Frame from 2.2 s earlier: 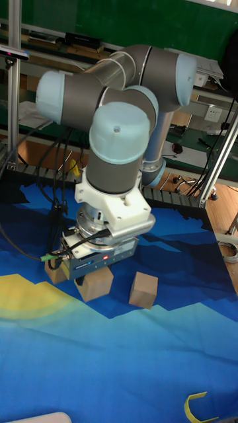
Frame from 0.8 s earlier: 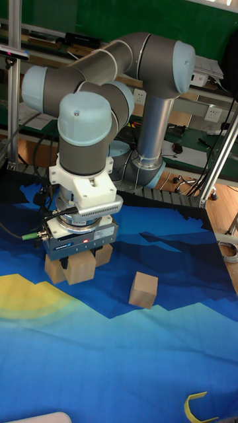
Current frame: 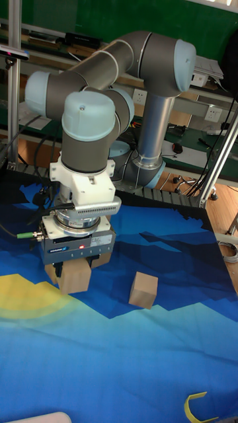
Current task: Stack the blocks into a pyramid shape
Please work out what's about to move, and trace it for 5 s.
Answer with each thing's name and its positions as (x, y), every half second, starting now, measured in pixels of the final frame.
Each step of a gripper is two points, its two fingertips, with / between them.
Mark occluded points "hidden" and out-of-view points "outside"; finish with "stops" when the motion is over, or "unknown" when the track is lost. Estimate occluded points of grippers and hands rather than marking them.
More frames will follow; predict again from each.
wooden cube: (74, 275) (74, 267) (74, 258) (73, 253) (71, 249) (69, 246) (70, 247) (71, 249) (71, 252) (71, 255) (71, 256)
gripper: (58, 277)/(89, 271) (59, 269)/(88, 262) (60, 261)/(88, 253) (59, 256)/(86, 247) (58, 253)/(84, 244) (57, 250)/(82, 240) (58, 252)/(83, 242) (59, 254)/(84, 245) (59, 256)/(85, 247) (58, 258)/(85, 250) (58, 259)/(85, 251)

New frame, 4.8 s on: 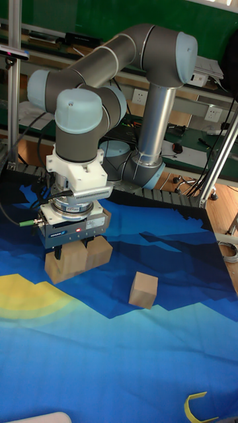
wooden cube: (71, 256) (72, 256) (73, 255) (74, 255) (72, 251) (70, 248) (68, 246) stops
gripper: (58, 259)/(85, 251) (59, 259)/(86, 251) (60, 259)/(87, 250) (61, 258)/(87, 249) (59, 255)/(85, 246) (57, 252)/(83, 243) (56, 250)/(82, 241) (56, 249)/(82, 241) (57, 249)/(82, 241) stops

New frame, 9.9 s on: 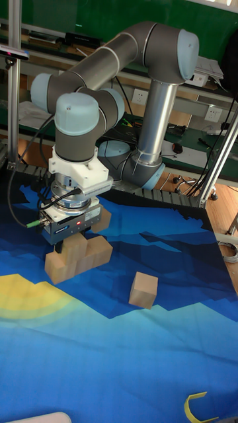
gripper: (59, 253)/(84, 242) (55, 254)/(87, 239) (52, 253)/(90, 237) (52, 248)/(93, 235) (50, 244)/(94, 236) (40, 249)/(83, 248) (30, 254)/(73, 259) (25, 257)/(69, 264) (24, 259)/(69, 265) (32, 262)/(78, 268) (74, 275)/(124, 281)

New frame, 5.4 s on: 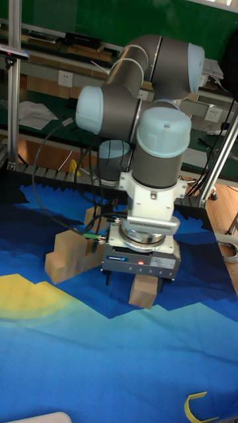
gripper: (107, 285)/(161, 292) (116, 284)/(163, 293) (125, 283)/(166, 293) (125, 283)/(162, 292) (126, 282)/(157, 291) (130, 283)/(159, 291) (132, 283)/(163, 292) (130, 282)/(164, 294) (128, 282)/(164, 295) (128, 282)/(163, 295) (129, 285)/(161, 296)

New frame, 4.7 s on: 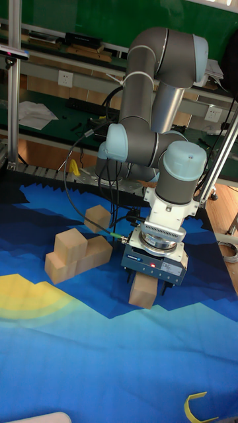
wooden cube: (144, 290) (144, 290) (144, 291) (145, 291) (143, 290) (144, 292) (146, 296) (146, 298) (144, 294) (141, 281) (137, 260)
gripper: (128, 283)/(162, 296) (129, 287)/(159, 297) (130, 290)/(158, 299) (132, 292)/(158, 300) (131, 290)/(157, 297) (131, 292)/(158, 298) (133, 296)/(160, 300) (133, 298)/(160, 302) (131, 294)/(158, 298) (128, 280)/(155, 283) (125, 259)/(152, 260)

